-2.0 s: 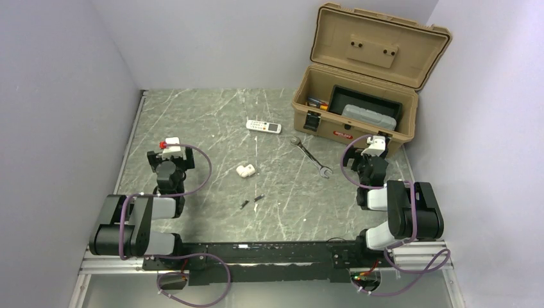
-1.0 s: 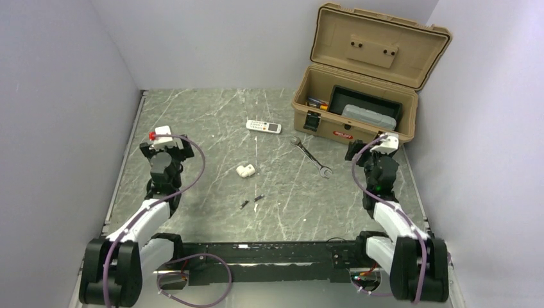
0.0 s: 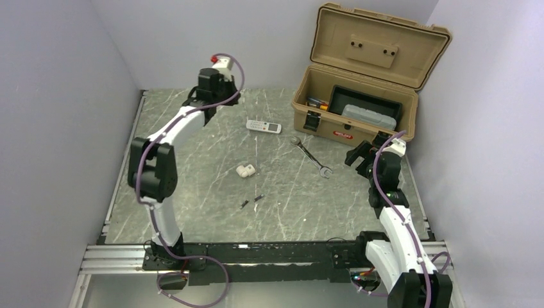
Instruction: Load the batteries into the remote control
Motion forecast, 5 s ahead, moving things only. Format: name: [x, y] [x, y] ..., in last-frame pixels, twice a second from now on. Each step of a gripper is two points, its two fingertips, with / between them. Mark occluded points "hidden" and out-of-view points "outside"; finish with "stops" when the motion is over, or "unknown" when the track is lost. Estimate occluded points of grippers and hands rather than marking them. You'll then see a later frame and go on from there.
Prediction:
white remote control: [264, 127] [264, 127] [264, 127] [264, 128] [266, 135] [273, 140] [274, 140] [274, 140] hidden hidden hidden
robot's left gripper: [240, 95]/[240, 95] [263, 100]/[263, 100] [262, 114]/[262, 114] [259, 123]/[259, 123] [262, 131]/[262, 131] [267, 143]/[267, 143] [253, 156]/[253, 156] [214, 151]/[217, 151] [197, 165]/[206, 164] stops
robot's right gripper: [349, 152]/[369, 163] [345, 155]/[365, 166] [343, 158]/[362, 169] [341, 159]/[360, 169] [341, 160]/[360, 170] [340, 160]/[359, 171] [324, 164]/[346, 170] [280, 156]/[304, 156] [262, 148]/[284, 148] [268, 148]/[285, 149] [272, 149]/[282, 149]

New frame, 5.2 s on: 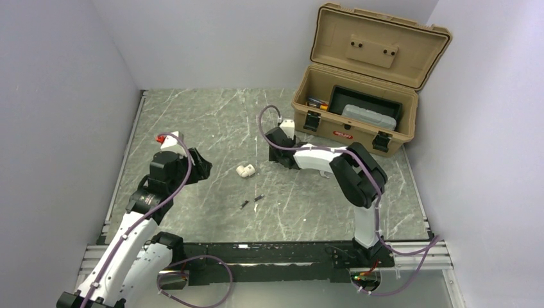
white remote control: hidden [268, 128] [272, 112] [274, 108] [274, 113] [274, 115] [274, 119] [275, 127] [270, 147] [256, 183] [243, 193]
white battery cover: hidden hidden [274, 125] [278, 123] [278, 128] [278, 130] [273, 160] [264, 209] hidden hidden hidden
robot's left gripper: [195, 167]/[210, 164] [196, 146]/[214, 143] [217, 111]/[222, 117] [247, 93]/[239, 105] [269, 94]/[260, 103] [276, 95]/[270, 101] [278, 97]/[273, 101] [279, 107]/[277, 109] [276, 131]/[275, 132] [263, 169]/[264, 169] [249, 178]/[251, 179]
robot's right gripper: [274, 154]/[285, 155] [259, 141]/[268, 140] [272, 123]/[268, 125] [279, 120]/[271, 122] [281, 126]/[271, 128] [279, 128]/[270, 130] [281, 128]/[271, 130] [292, 119]/[276, 121] [299, 128]/[302, 123] [301, 161]/[316, 159] [293, 179]/[309, 174]

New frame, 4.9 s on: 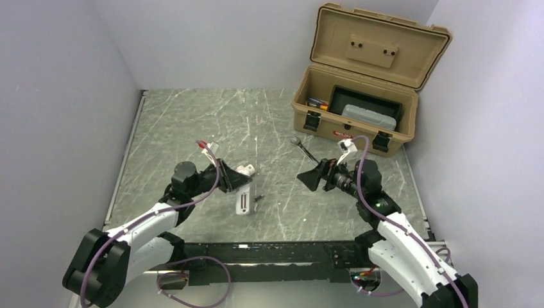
white remote control: [244, 193] [237, 193] [233, 193] [229, 199] [226, 206] [225, 210] [224, 213] stops
robot's left gripper: [250, 177]/[251, 178] [242, 178]/[244, 178] [237, 178]/[239, 178] [234, 184]/[236, 184] [232, 190]/[234, 190] [229, 197]/[231, 197] [229, 196]/[231, 196] [229, 196]/[231, 196] [227, 195]/[229, 195] [228, 191]/[230, 192] [229, 196]/[231, 197]
robot's right gripper: [298, 175]/[314, 171] [262, 245]/[271, 224] outside/[242, 290] outside outside outside outside outside outside outside outside

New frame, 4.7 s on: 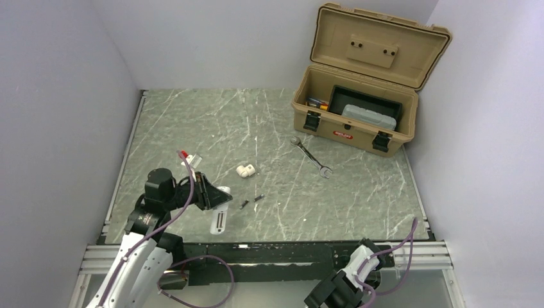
white remote control: [220, 210] [220, 211] [221, 209] [226, 204] [230, 199] [232, 190] [236, 185] [243, 183] stops
robot's left gripper: [229, 195]/[231, 196] [229, 196]/[231, 197] [228, 195]/[231, 196] [229, 195]/[231, 196] [235, 182]/[237, 182] [235, 172]/[237, 171] [235, 167]/[236, 166] [243, 165]/[243, 164] [244, 164]/[244, 163] [242, 162]/[242, 162] [245, 170]/[244, 170]
robot's right gripper: outside outside outside [244, 254]/[244, 254] [288, 180]/[289, 180] [286, 182]/[292, 182] [277, 172]/[297, 168] [251, 189]/[261, 180] [242, 199]/[249, 190] [241, 195]/[243, 194] [244, 198]/[245, 196]

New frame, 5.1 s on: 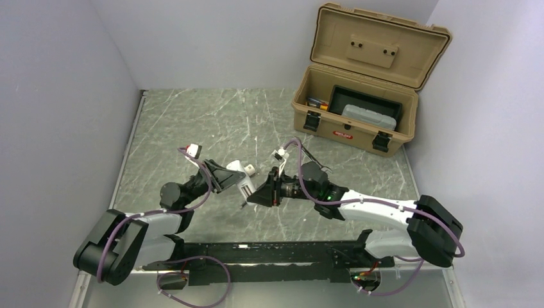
white remote control: [243, 183] [244, 185] [244, 185] [239, 188] [223, 184] [206, 174] [202, 174] [201, 176] stops
robot's left gripper: [246, 172]/[245, 172] [245, 172]/[244, 173] [244, 172]/[244, 173] [237, 175]/[237, 176] [219, 171]/[220, 171] [200, 162]/[202, 160] [198, 161]/[199, 160] [196, 163]/[197, 162] stops
robot's right gripper: [247, 198]/[249, 196] [249, 201]/[250, 199] [248, 203]/[255, 194] [270, 177]/[281, 171] [269, 190]/[275, 188] [252, 198]/[257, 184] [248, 202]/[244, 190] [246, 210]/[242, 199] [243, 208]/[239, 200] [243, 208]/[241, 202] [243, 207]/[242, 206]

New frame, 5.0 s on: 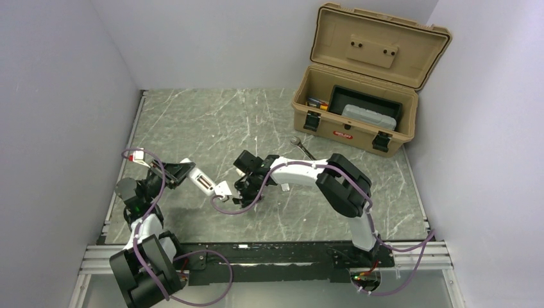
white remote control: [198, 177] [199, 177] [209, 180] [226, 184] [235, 183] [235, 183] stops
robot's left gripper: [193, 165]/[193, 163] [193, 165]/[193, 163] [192, 165]/[193, 164] [223, 171]/[223, 170] [233, 169]/[234, 168] [233, 168]/[234, 168] [235, 169]/[235, 168] stops
robot's right gripper: [243, 207]/[242, 206] [236, 204]/[236, 203] [238, 195]/[238, 193] [237, 179]/[238, 179] [240, 189]/[241, 188] [239, 186]/[241, 185] [238, 186]/[239, 185] [239, 188]/[240, 187] [239, 192]/[240, 191] stops

